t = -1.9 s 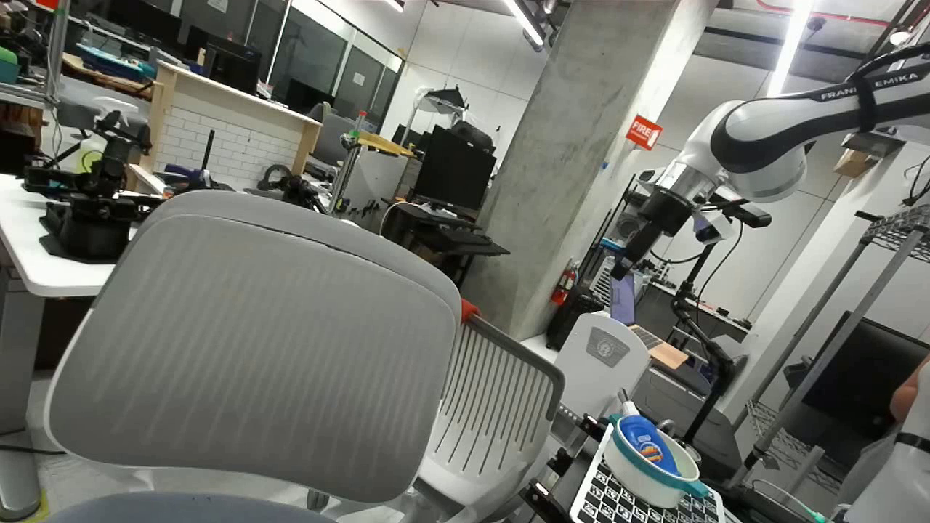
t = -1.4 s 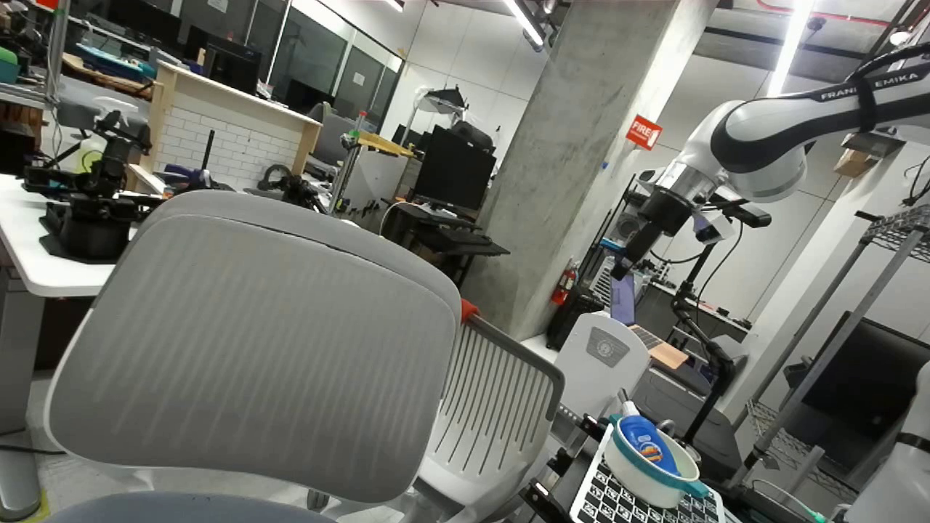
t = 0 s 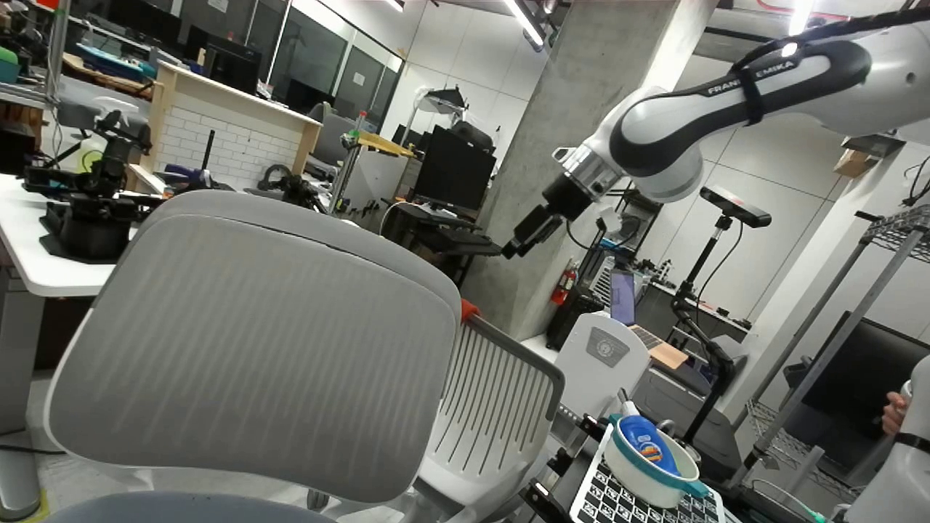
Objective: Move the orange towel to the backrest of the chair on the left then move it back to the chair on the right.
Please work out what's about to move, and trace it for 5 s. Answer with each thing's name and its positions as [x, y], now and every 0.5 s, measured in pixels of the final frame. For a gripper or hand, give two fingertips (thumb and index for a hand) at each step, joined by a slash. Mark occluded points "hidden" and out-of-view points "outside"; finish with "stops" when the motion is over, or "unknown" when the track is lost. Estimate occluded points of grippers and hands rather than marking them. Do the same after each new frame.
orange towel: [439, 323] [439, 323] [439, 323] [439, 323] [439, 318] [440, 295] [448, 244] [436, 176] [400, 182] [374, 205] [354, 229]
human hand: [904, 392]/[889, 395] [897, 405]/[882, 408] [890, 418]/[874, 421] outside outside outside outside outside outside outside outside
gripper: [518, 253]/[506, 256] [484, 273]/[464, 275] [464, 289]/[441, 292] [450, 301]/[432, 305] [447, 294]/[440, 296] [444, 255]/[443, 255] [457, 203]/[456, 203] [472, 92]/[471, 91] [426, 111]/[425, 110] [386, 160]/[386, 160] [373, 161]/[373, 161]

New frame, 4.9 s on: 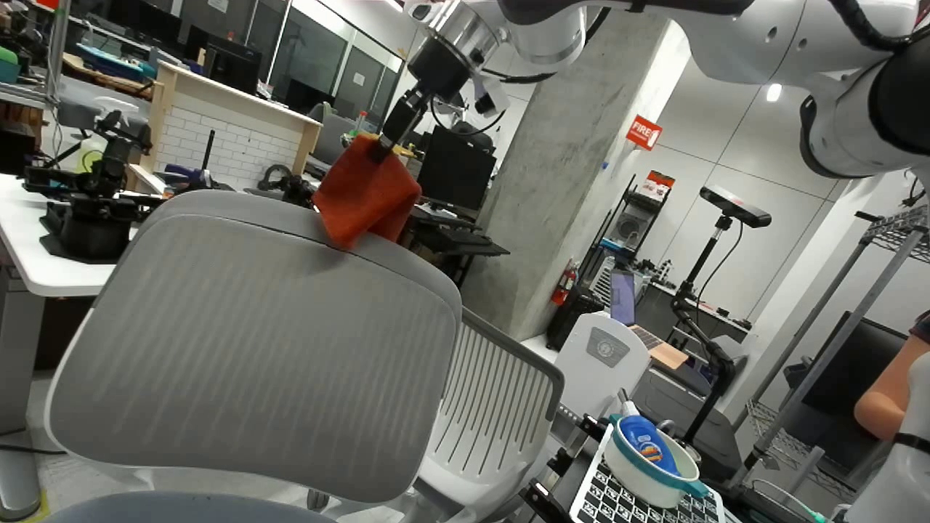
orange towel: [362, 211] [334, 276] [334, 276] [334, 276] [334, 276] [334, 276] [331, 273] [322, 263] [317, 244] [364, 153] [446, 155]
gripper: [376, 160]/[375, 160] [373, 162]/[370, 164] [406, 146]/[403, 150] [411, 189]/[412, 196] [379, 196]/[374, 207] [359, 215]/[352, 228] [344, 224]/[339, 230] [335, 218]/[333, 219] [334, 193]/[333, 194] [395, 82]/[394, 82] [473, 97]/[472, 97]

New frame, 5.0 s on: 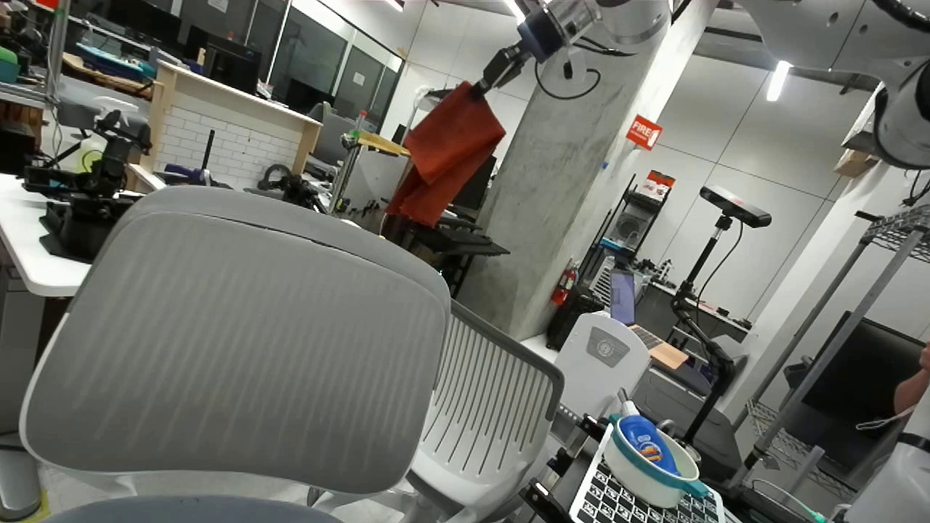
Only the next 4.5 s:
orange towel: [446, 155] [454, 195] [462, 234] [465, 262] [456, 267] [462, 273] [466, 283] [463, 286] [454, 286] [443, 313]
gripper: [473, 97]/[472, 97] [510, 141]/[509, 141] [500, 186]/[499, 186] [478, 203]/[477, 203] [468, 211]/[466, 212] [476, 218]/[474, 218] [486, 231]/[485, 232] [478, 236]/[476, 236] [462, 237]/[461, 238] [465, 227]/[457, 230]

